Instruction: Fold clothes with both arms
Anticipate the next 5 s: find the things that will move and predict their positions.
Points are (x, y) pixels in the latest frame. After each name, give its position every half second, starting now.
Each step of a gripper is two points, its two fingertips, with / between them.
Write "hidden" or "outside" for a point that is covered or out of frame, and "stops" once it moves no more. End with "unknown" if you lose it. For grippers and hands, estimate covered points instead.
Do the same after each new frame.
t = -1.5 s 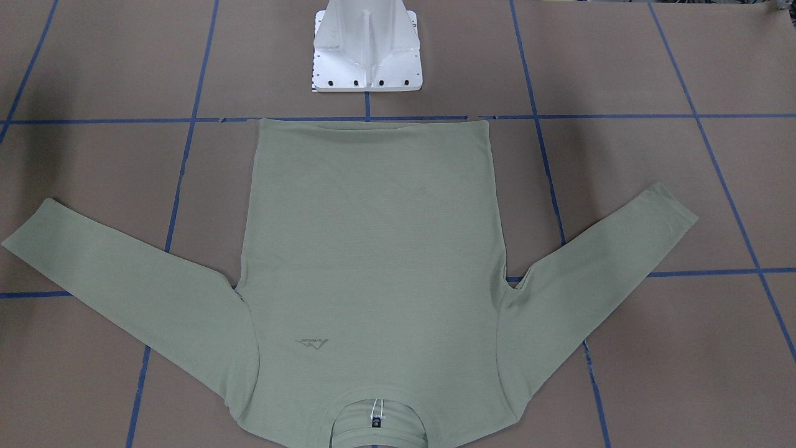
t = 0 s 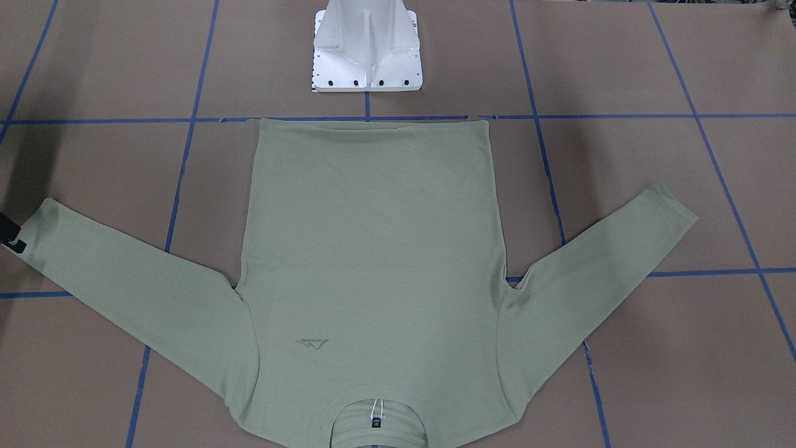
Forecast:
green long-sleeve shirt: (366, 292) (366, 292) (366, 292) (366, 292) (367, 292) (376, 293) (386, 293) (396, 294) stops
robot's right gripper: (22, 251)/outside (25, 247)/outside (22, 245)/outside (15, 247)/(13, 247) (23, 242)/(21, 242) (40, 222)/(38, 222) (141, 222)/(139, 221) (261, 281)/(258, 280) (370, 302)/(368, 302) (422, 273)/(420, 273) (449, 271)/(447, 270)

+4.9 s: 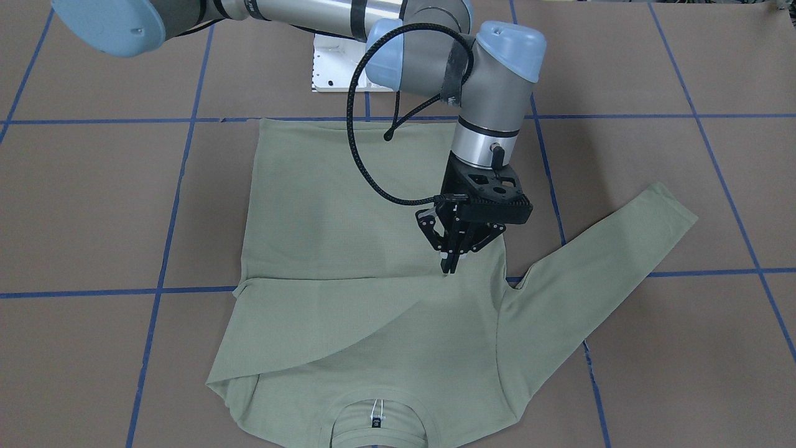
robot's left gripper: outside outside outside outside outside (776, 207)/(734, 199) (727, 210)/(694, 206) (704, 214)/(677, 210) (701, 220)/(676, 218) (698, 221)/(677, 219) (692, 221)/(682, 220)
robot's right gripper: (447, 271)/(444, 271) (466, 272)/(463, 271) (502, 273)/(456, 272) (448, 289)/(389, 286) (293, 306)/(229, 311) (157, 292)/(90, 304) (127, 286)/(59, 300) stops

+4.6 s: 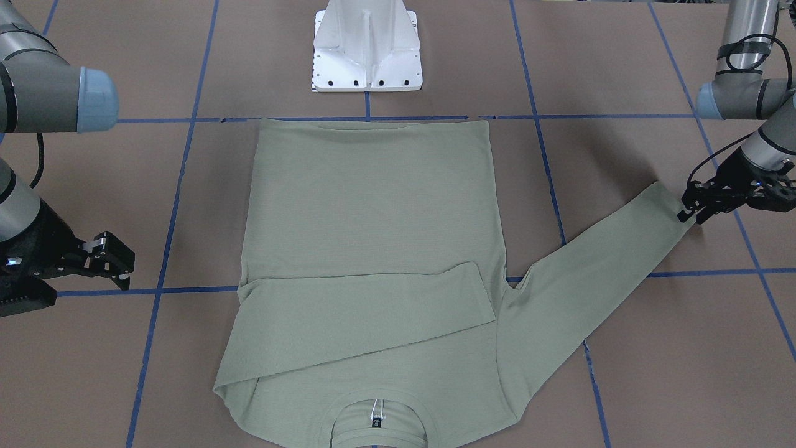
green long-sleeve shirt: (399, 294) (399, 294) (398, 294) (393, 295) (388, 296) (383, 295) (378, 295) stops
robot's left gripper: (697, 221)/(678, 219) (688, 220)/(685, 220) (670, 219)/(669, 219) (630, 241)/(628, 241) (544, 263)/(543, 263) (421, 288)/(419, 288) (340, 290)/(338, 290) (303, 278)/(302, 277) (281, 259)/(279, 258) (288, 264)/(270, 259) (345, 277)/(297, 266)

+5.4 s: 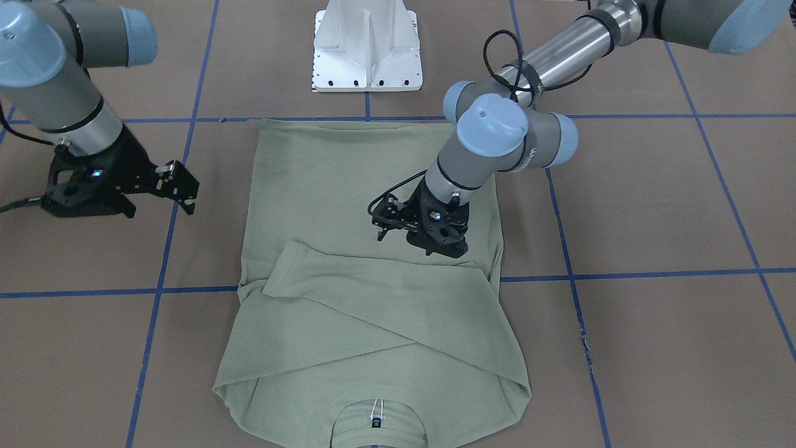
robot's left gripper: (424, 253)/(380, 239) (497, 194)/(457, 179) (513, 153)/(480, 140) (497, 135)/(468, 129) (492, 130)/(465, 124) (488, 130)/(465, 125) (485, 128)/(464, 124) (472, 126)/(471, 125) (465, 115)/(463, 115) (466, 111)/(464, 111) (466, 108)/(464, 107)
robot's right gripper: (191, 212)/(136, 215) (254, 138)/(210, 139) (253, 117)/(216, 118) (254, 116)/(218, 117) (254, 116)/(218, 117) (254, 116)/(218, 117) (253, 117)/(217, 117) (253, 118)/(217, 118) (241, 122)/(210, 114) (250, 119)/(226, 108) (277, 127)/(252, 117)

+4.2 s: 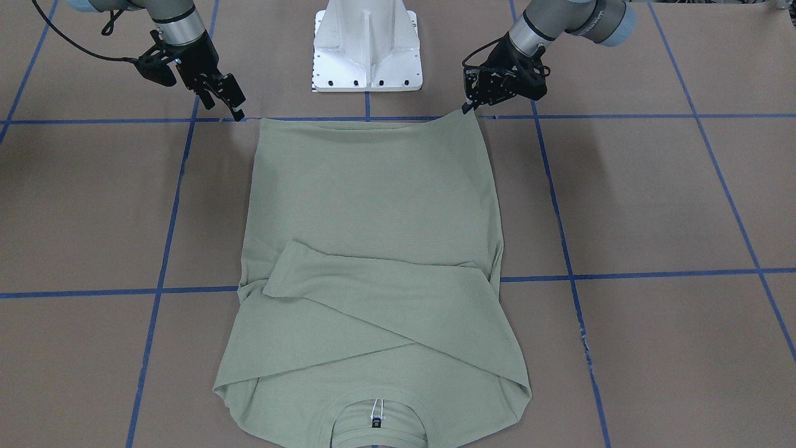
green long-sleeve shirt: (373, 292) (373, 292) (373, 291) (373, 289) (373, 288) (372, 286) (371, 241) (370, 183) (373, 211) (375, 239) (377, 254)
robot's left gripper: (465, 114)/(463, 114) (466, 109)/(465, 108) (466, 107)/(464, 106) (467, 106)/(466, 106) (469, 106)/(467, 106) (469, 104)/(467, 104) (469, 43)/(467, 42) (460, 23)/(458, 22) (487, 150)/(484, 149) (508, 250)/(506, 249) (510, 298)/(507, 298)
robot's right gripper: (240, 121)/(212, 110) (265, 122)/(241, 112) (278, 129)/(253, 120) (277, 131)/(254, 123) (273, 130)/(263, 126) (266, 120)/(265, 119) (245, 56)/(243, 55) (229, 38)/(227, 37) (233, 129)/(231, 128) (231, 244)/(229, 243) (243, 321)/(241, 320)

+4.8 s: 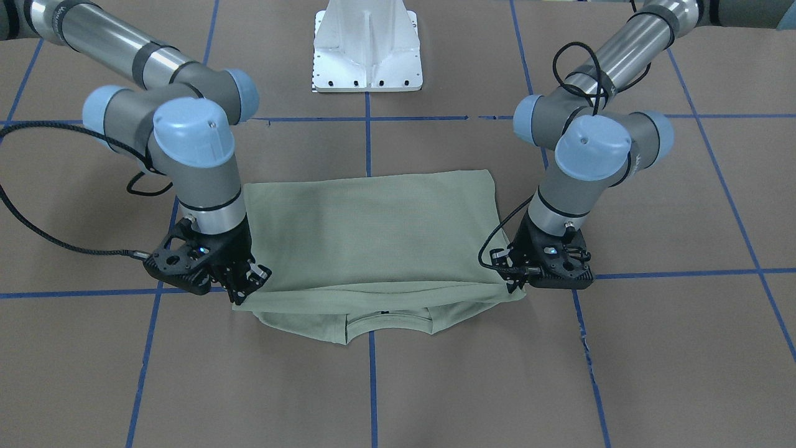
green long-sleeve shirt: (377, 254) (377, 254) (377, 254) (377, 254) (377, 254) (377, 254) (377, 254) (377, 254) (377, 254) (425, 268) (482, 285)
robot's left gripper: (512, 288)/(509, 288) (503, 296)/(501, 296) (506, 294)/(498, 293) (531, 262)/(493, 255) (538, 205)/(499, 195) (509, 184)/(474, 176) (497, 180)/(466, 173) (481, 180)/(470, 177) (479, 179)/(477, 178) (537, 213)/(535, 213) (622, 301)/(619, 300)
robot's right gripper: (239, 298)/(237, 298) (242, 326)/(240, 326) (243, 330)/(232, 325) (255, 332)/(213, 319) (257, 330)/(210, 317) (256, 328)/(208, 315) stops

